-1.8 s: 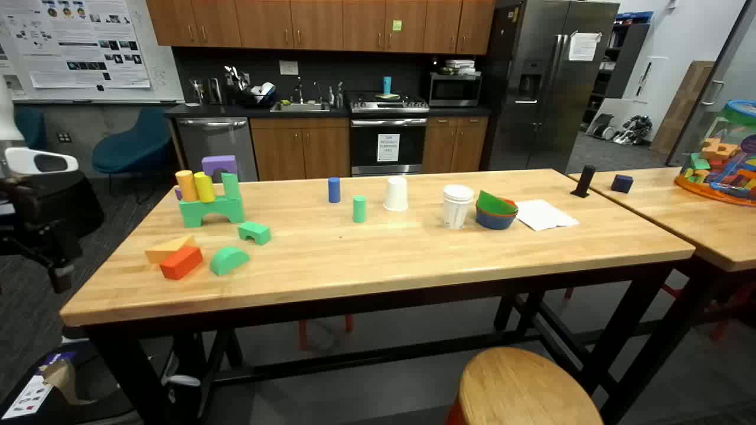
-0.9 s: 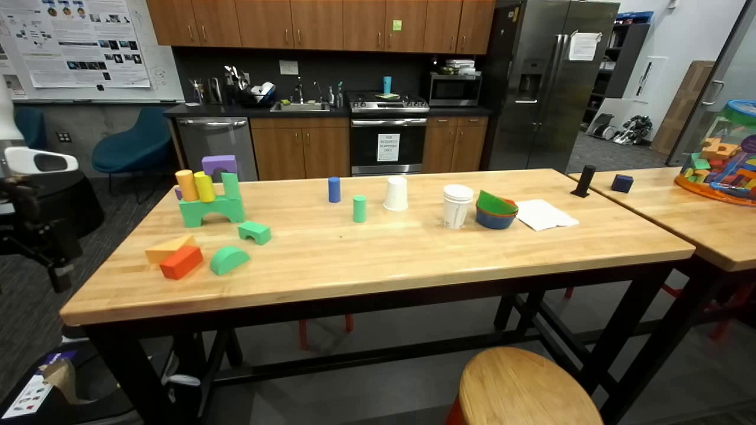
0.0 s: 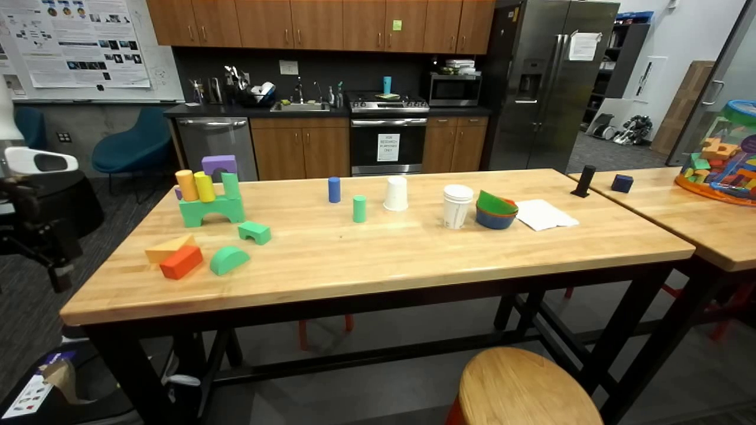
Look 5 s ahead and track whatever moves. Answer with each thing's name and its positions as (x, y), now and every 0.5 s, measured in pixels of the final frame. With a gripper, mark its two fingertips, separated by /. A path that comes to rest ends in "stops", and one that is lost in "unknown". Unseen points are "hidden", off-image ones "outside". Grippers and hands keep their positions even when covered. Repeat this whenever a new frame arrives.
gripper: (67, 289)/(2, 295) (67, 289)/(2, 295) (67, 289)/(2, 295) (98, 267)/(40, 276) (137, 245)/(85, 260) (144, 240)/(89, 258) (143, 241)/(88, 260) (174, 227)/(131, 247) (207, 223)/(172, 242) (232, 216)/(198, 235) (224, 212)/(192, 231)

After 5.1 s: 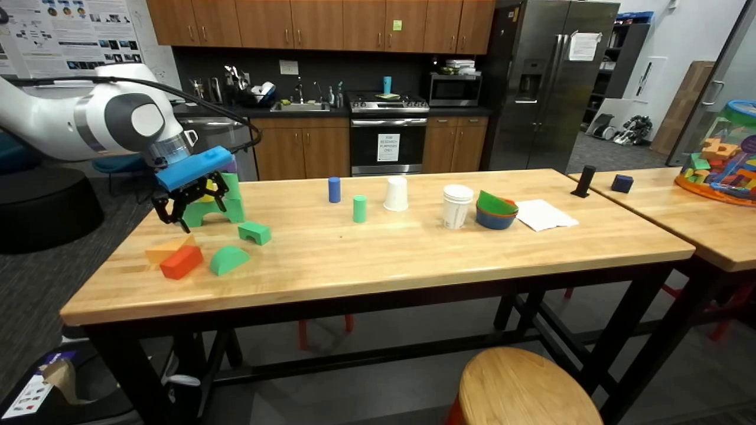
small green arch block: (254, 233) (254, 233) (256, 233) (256, 233) (256, 233) (256, 233) (256, 233) (261, 230) (264, 226) (268, 217) (274, 187)
gripper: (223, 212)/(191, 231) (224, 213)/(191, 232) (241, 226)/(211, 244) (259, 213)/(233, 231) (260, 214)/(234, 230) (267, 224)/(240, 236) (268, 221)/(243, 234) (265, 226)/(254, 233) (264, 225)/(254, 231) (269, 215)/(259, 222) (277, 185)/(268, 193)

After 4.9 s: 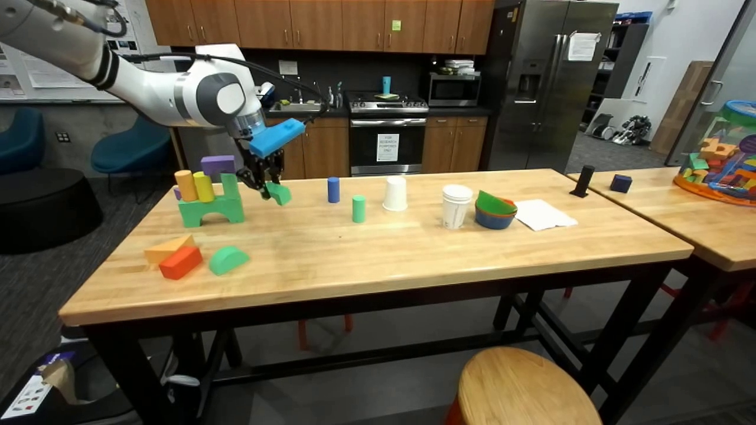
small green arch block: (276, 192) (259, 154) (241, 135) (236, 135) (235, 133) (225, 125) (219, 119) (220, 120) (217, 121) (208, 124) (192, 130)
gripper: (277, 190)/(268, 198) (261, 152)/(250, 160) (238, 132)/(229, 141) (235, 134)/(228, 142) (235, 134)/(227, 142) (224, 123)/(220, 131) (216, 118)/(216, 126) (217, 119)/(217, 126) (217, 119)/(217, 127) (199, 125)/(199, 132) (188, 131)/(187, 138)

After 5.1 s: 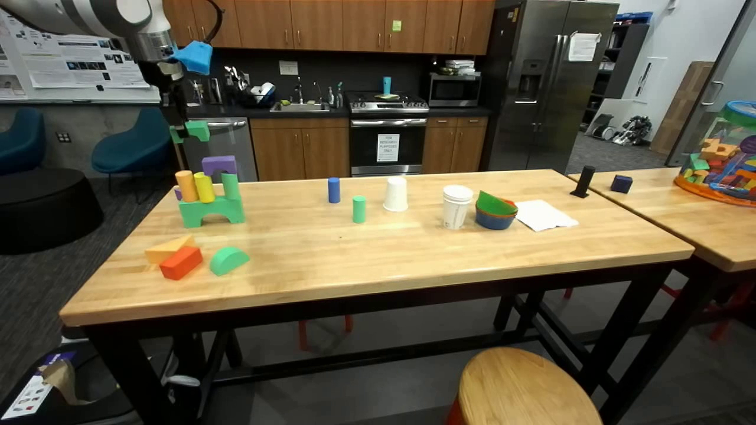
small green arch block: (190, 131) (185, 132) (184, 132) (184, 132) (181, 138) (181, 143) (180, 144) (172, 141) (172, 142) (178, 144) (182, 147)
gripper: (187, 131)/(186, 138) (182, 131)/(179, 139) (182, 131)/(179, 139) (182, 131)/(179, 139) (178, 137)/(175, 145) (180, 141)/(176, 149) (178, 142)/(174, 149) (171, 140)/(166, 146) (171, 141)/(167, 147) (179, 142)/(174, 148) (181, 146)/(176, 152)

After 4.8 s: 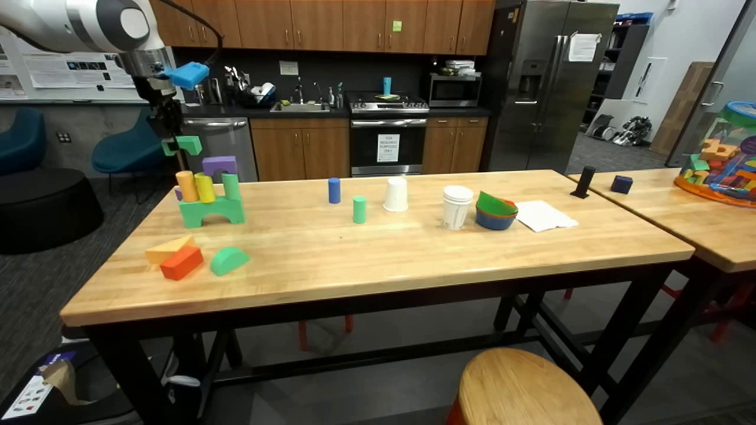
small green arch block: (182, 145) (182, 148) (183, 152) (183, 155) (182, 158) stops
gripper: (181, 144)/(176, 150) (181, 148)/(176, 154) (182, 150)/(177, 156) (182, 154)/(178, 159) (181, 157)/(177, 162) stops

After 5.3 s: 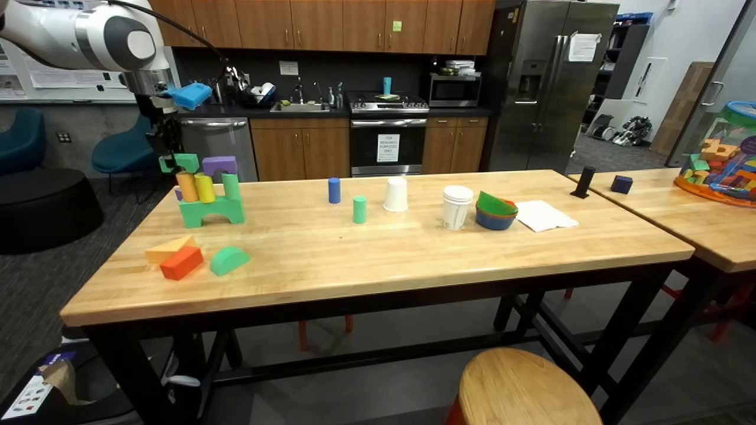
gripper: (179, 161)/(174, 167) (179, 161)/(174, 167) (182, 161)/(177, 167) (182, 162)/(176, 167) (183, 163)/(177, 168) (183, 163)/(178, 169) (183, 164)/(178, 169) (184, 161)/(175, 170) (184, 161)/(175, 170) (186, 157)/(173, 170) (184, 144)/(172, 157)

